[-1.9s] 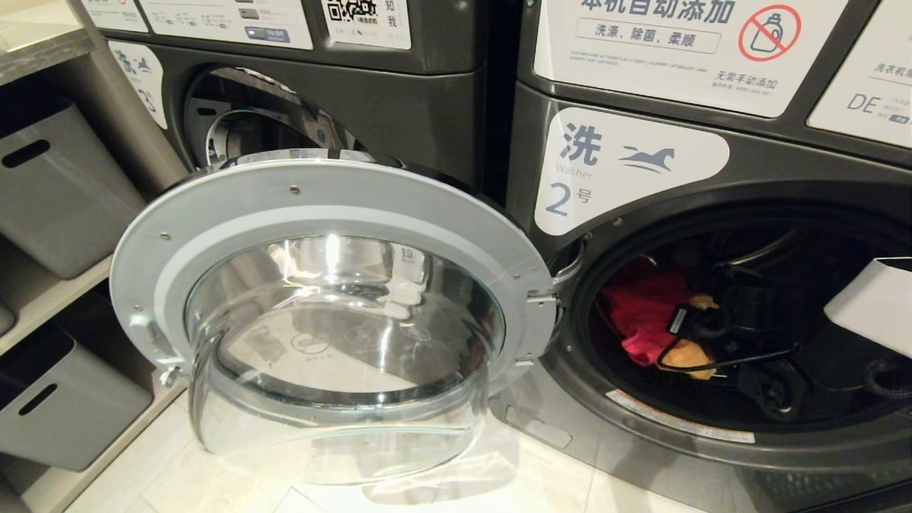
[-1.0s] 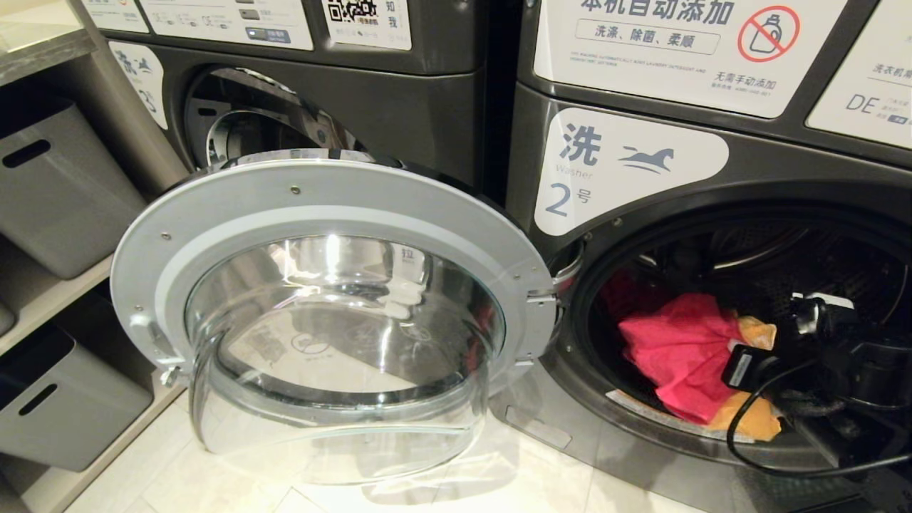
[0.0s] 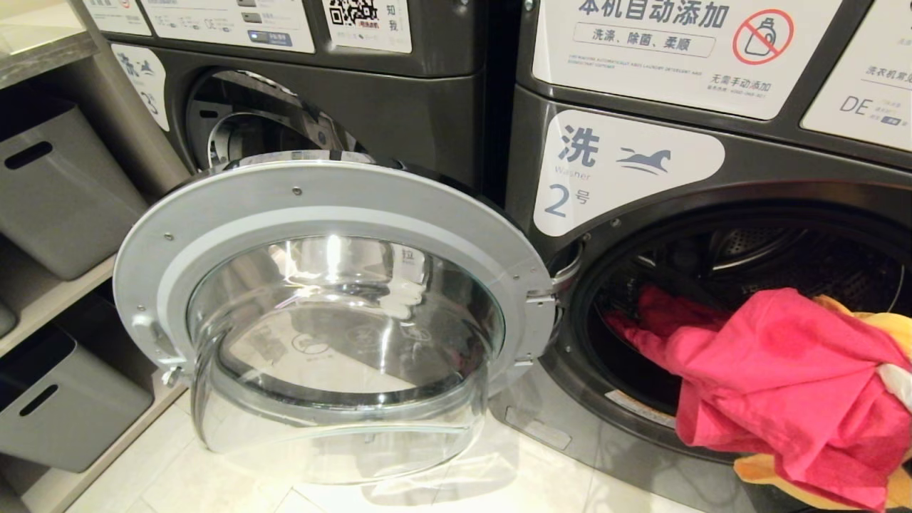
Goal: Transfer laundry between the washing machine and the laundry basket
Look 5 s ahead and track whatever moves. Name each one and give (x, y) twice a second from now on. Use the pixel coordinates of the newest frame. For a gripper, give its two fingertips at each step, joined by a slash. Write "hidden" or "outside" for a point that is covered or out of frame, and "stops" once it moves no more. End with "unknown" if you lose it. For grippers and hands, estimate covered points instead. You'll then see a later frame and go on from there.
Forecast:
pink-red shirt: (781, 390) (807, 376) (809, 410) (801, 402) (788, 396) (796, 401) (792, 419) (797, 392) (768, 409) (730, 424) (680, 407)
yellow garment: (844, 413) (879, 475) (903, 506) hidden hidden hidden hidden (886, 399) (859, 416) (816, 433) (750, 433)
grey denim shorts: hidden (678, 322) (678, 322) (661, 311) (584, 296) (480, 282) (408, 284) (399, 285) stops
robot's right gripper: (895, 361)/(901, 362) outside outside outside outside outside outside outside outside (818, 367)/(825, 369) (753, 360)/(758, 362)

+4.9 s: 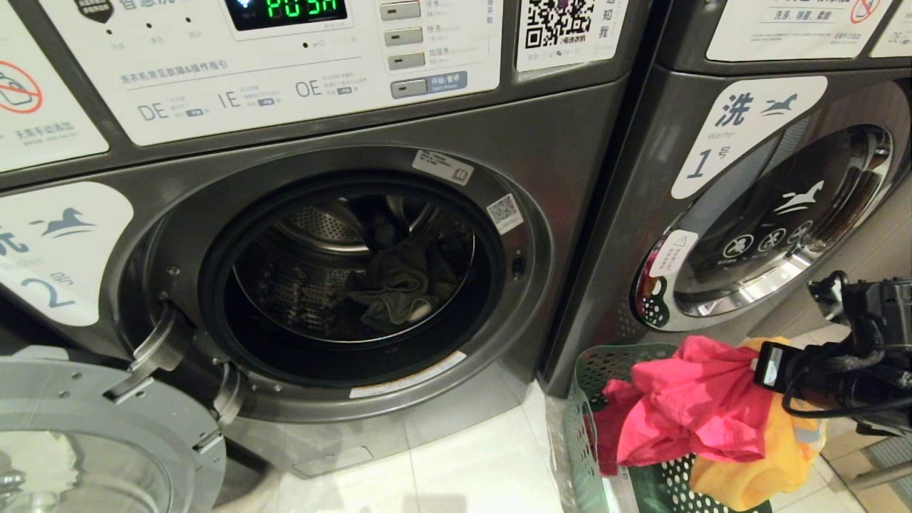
pink-red shirt: (684, 408) (650, 411) (610, 437) (610, 437) (610, 437) (639, 449) (677, 463) hidden hidden hidden hidden
yellow garment: (755, 433) (709, 439) (644, 462) (644, 462) (644, 462) (673, 471) (711, 483) hidden hidden hidden hidden
grey denim shorts: (399, 285) (399, 285) (399, 285) (399, 285) (399, 285) (430, 283) (515, 285) (620, 298) (683, 322) stops
robot's right gripper: (759, 360)/(764, 362) (720, 343)/(747, 351) (713, 336)/(764, 352) (809, 356)/(812, 357) (859, 430)/(862, 431) (862, 428)/(866, 429) (860, 427)/(864, 428) (850, 437)/(853, 437) (818, 471)/(821, 471) (751, 426)/(753, 426) (693, 366)/(695, 366)

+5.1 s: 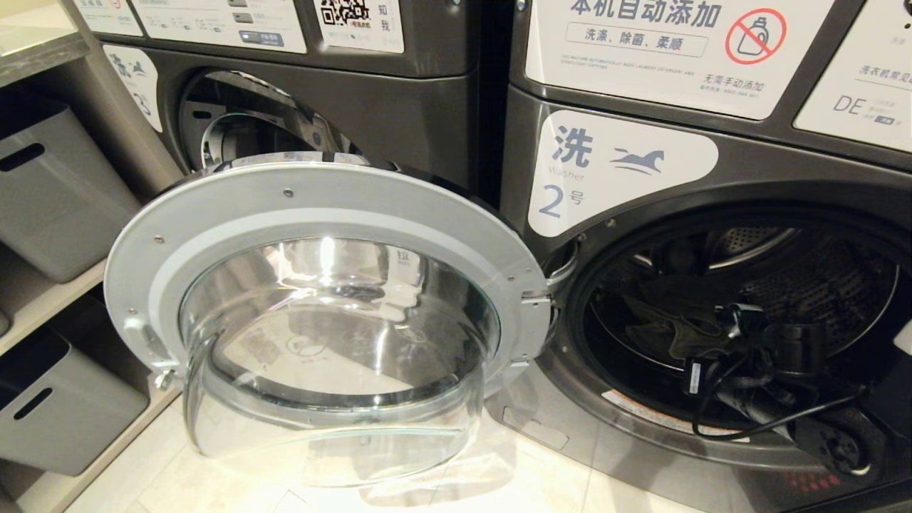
grey denim shorts: (683, 322) (683, 322) (683, 322) (683, 322) (683, 322) (683, 322) (683, 322) (674, 322) (682, 336) (711, 361) (740, 387)
robot's right gripper: (690, 360)/(692, 360) (657, 345)/(682, 348) (647, 326)/(692, 333) (656, 314)/(709, 323) (665, 322)/(720, 331) (658, 324)/(712, 333) (671, 324)/(702, 330) (694, 329)/(697, 330) (700, 337)/(704, 337) (728, 353)/(733, 354) (814, 371)/(820, 372)

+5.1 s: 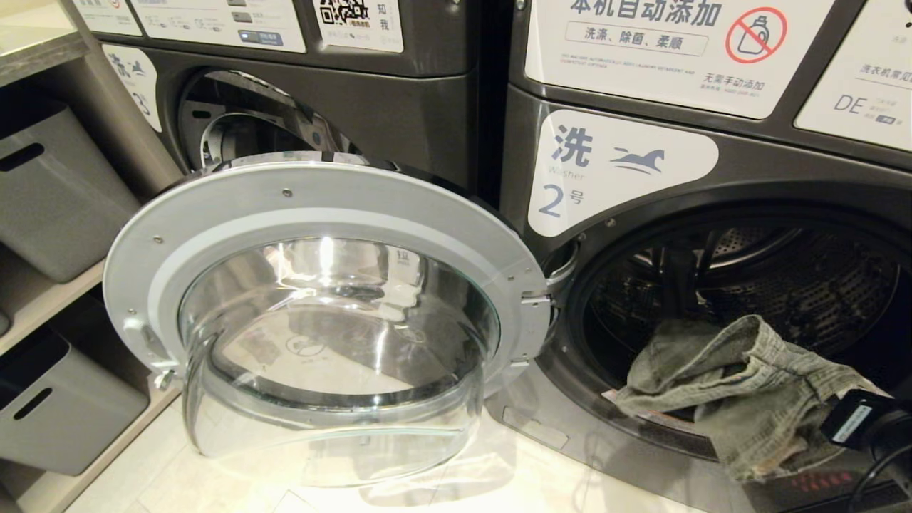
grey denim shorts: (748, 393) (803, 403) (826, 365) (853, 396) (851, 404) (841, 407) (831, 407) (821, 406) (795, 388) (761, 365) (716, 413)
robot's right gripper: (838, 369)/(844, 371) outside outside outside outside outside outside outside outside (884, 296)/(890, 297) (791, 342)/(796, 343)

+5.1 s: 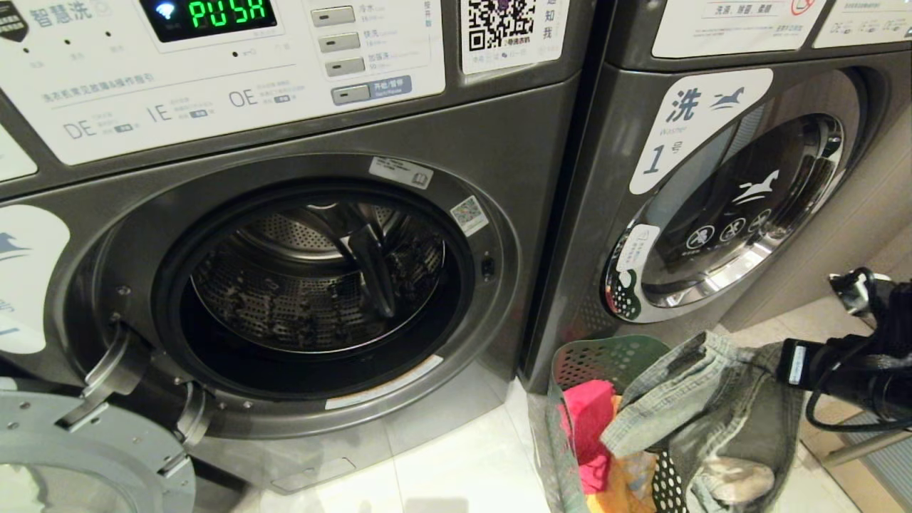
grey denim shorts: (710, 419) (686, 415) (645, 431) (607, 455) stops
robot's right gripper: (779, 347)/(784, 348) (744, 362)/(749, 362) (715, 344)/(745, 351) (735, 348)/(745, 350) (835, 420)/(838, 420) outside outside outside stops

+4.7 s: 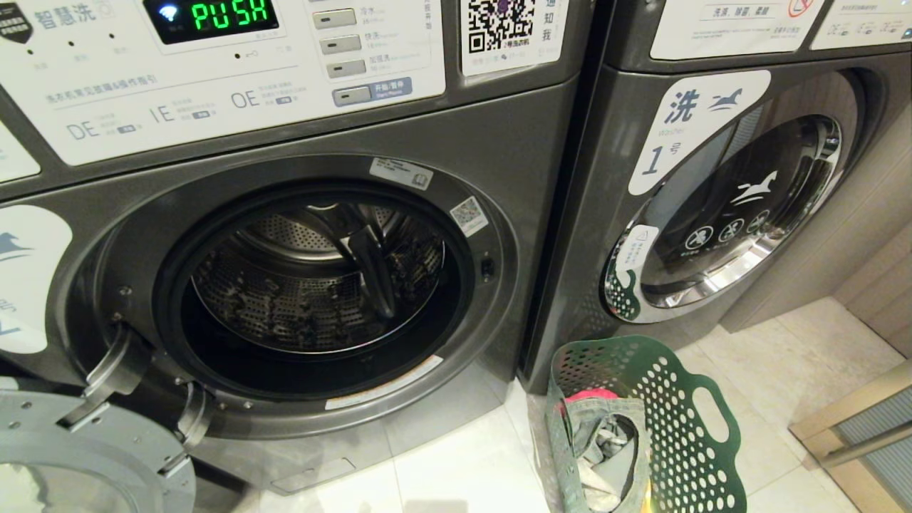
pink-red shirt: (589, 430) (589, 430) (589, 430) (589, 430) (590, 429) (591, 428) (592, 429) (590, 435) (590, 447) (600, 453) (641, 470)
grey denim shorts: (607, 455) (607, 455) (607, 455) (607, 455) (609, 454) (611, 452) (612, 453) (610, 458) (607, 467) (617, 472) (660, 486)

